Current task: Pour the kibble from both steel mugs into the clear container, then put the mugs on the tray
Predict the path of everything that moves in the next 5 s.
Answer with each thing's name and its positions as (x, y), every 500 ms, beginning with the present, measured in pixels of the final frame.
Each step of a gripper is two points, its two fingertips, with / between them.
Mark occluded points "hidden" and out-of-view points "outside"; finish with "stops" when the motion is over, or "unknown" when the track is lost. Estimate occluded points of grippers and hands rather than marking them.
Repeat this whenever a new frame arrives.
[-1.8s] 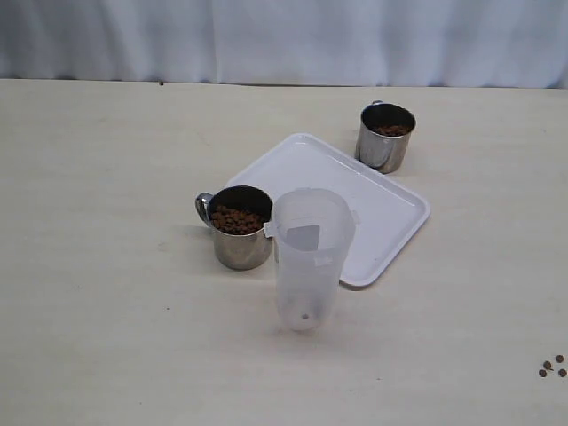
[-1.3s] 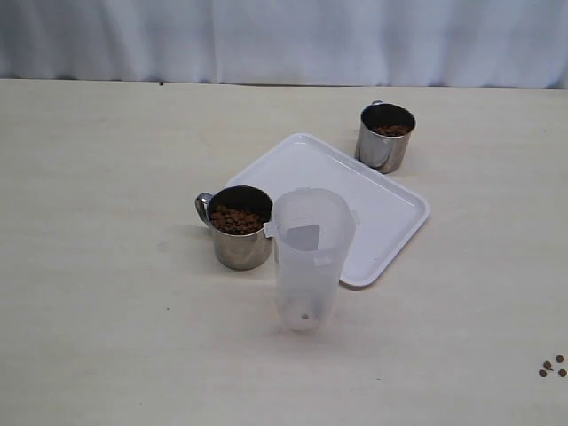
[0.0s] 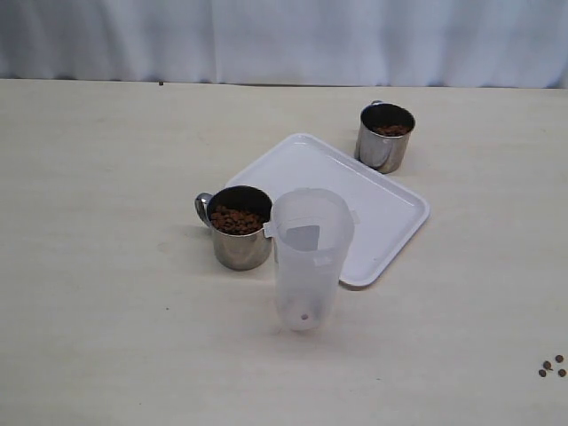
robot's left gripper: outside outside outside outside (12, 254)/(12, 254) (117, 267)/(117, 267) (130, 227)/(130, 227) (134, 201)/(134, 201) (160, 238)/(160, 238) (180, 240)/(191, 268) (187, 235)/(200, 270)

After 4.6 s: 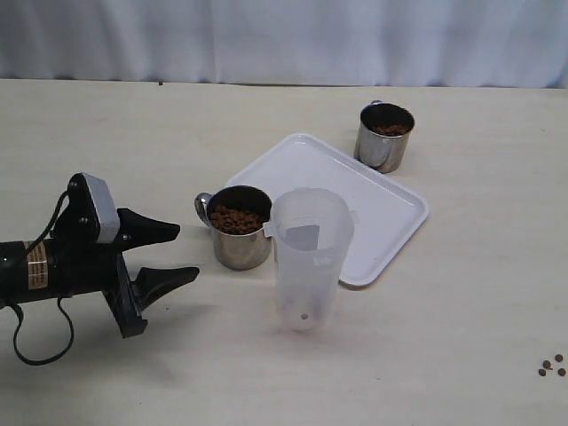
steel mug: (240, 227) (240, 227) (240, 227) (240, 227) (240, 227) (240, 227) (240, 226) (239, 222) (234, 212) (215, 189) (198, 135)
robot's left gripper: (183, 240)/(196, 274) (191, 235)/(204, 270) (200, 226)/(217, 257) (205, 232)/(228, 272) (208, 212)/(232, 250) (225, 231)/(241, 271) (238, 216)/(254, 258) (244, 210)/(261, 250) (258, 201)/(273, 238) (236, 186)/(251, 220) (218, 115)/(233, 158)

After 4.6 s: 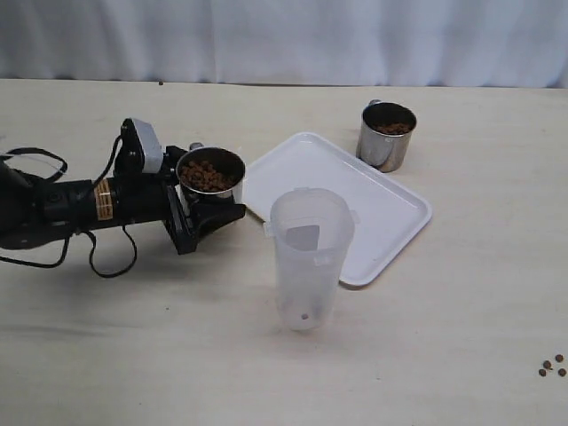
steel mug: (211, 185) (194, 122) (209, 112) (231, 115) (249, 120) (265, 122) (277, 115) (275, 116) (274, 120) (272, 134) (268, 137)
robot's left gripper: (232, 173)/(247, 207) (215, 104)/(230, 149) (249, 121)/(253, 173) (263, 108)/(263, 169) (276, 113)/(276, 175) (287, 108)/(285, 172) (296, 91)/(293, 158) (295, 87)/(286, 153) (294, 93)/(284, 159) (292, 100)/(282, 165) (286, 106)/(275, 168)

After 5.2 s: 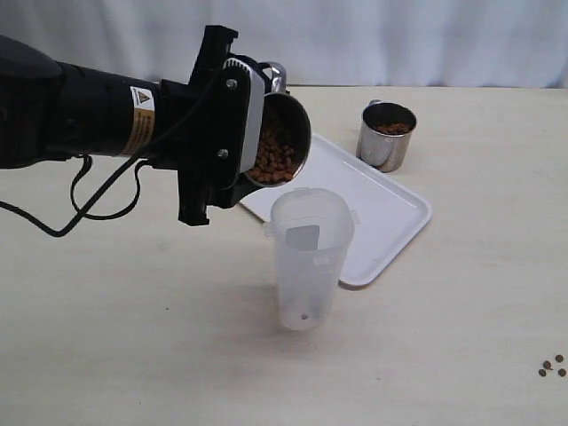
steel mug: (265, 135) (272, 139) (273, 140) (276, 137) (278, 133) (280, 132) (281, 132) (282, 131) (283, 130) (284, 130) (287, 127)
robot's left gripper: (287, 109)/(275, 170) (290, 108)/(277, 168) (293, 110)/(277, 168) (295, 111)/(276, 168) (299, 98)/(280, 156) (302, 100)/(280, 156) (304, 101)/(279, 157) (304, 101)/(279, 156) (309, 98)/(282, 153) (309, 99)/(282, 153) (314, 96)/(286, 150)

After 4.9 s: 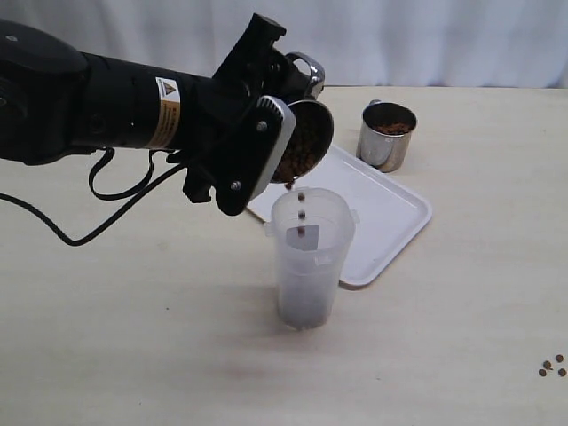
steel mug: (287, 127) (287, 128) (288, 128) (291, 130) stops
robot's left gripper: (313, 95)/(285, 150) (315, 97)/(285, 150) (316, 98)/(285, 150) (329, 106)/(296, 157) (331, 106)/(297, 156) (332, 108)/(296, 155) (330, 106)/(292, 151) (329, 105)/(290, 148) stops

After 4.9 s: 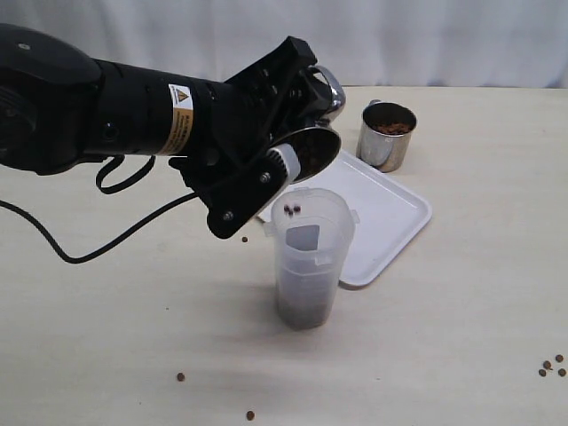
steel mug: (295, 132) (295, 131) (299, 132) (300, 132) (299, 123) (301, 121) (305, 122) (304, 121) (312, 121) (321, 122) (330, 122)
robot's left gripper: (330, 107)/(289, 146) (332, 108)/(290, 146) (337, 108)/(293, 145) (338, 110)/(294, 145) (337, 101)/(292, 137) (342, 102)/(296, 136) (350, 105)/(302, 138) (350, 106)/(301, 135) (362, 111)/(309, 137) (366, 110)/(310, 129) (370, 109)/(309, 119)

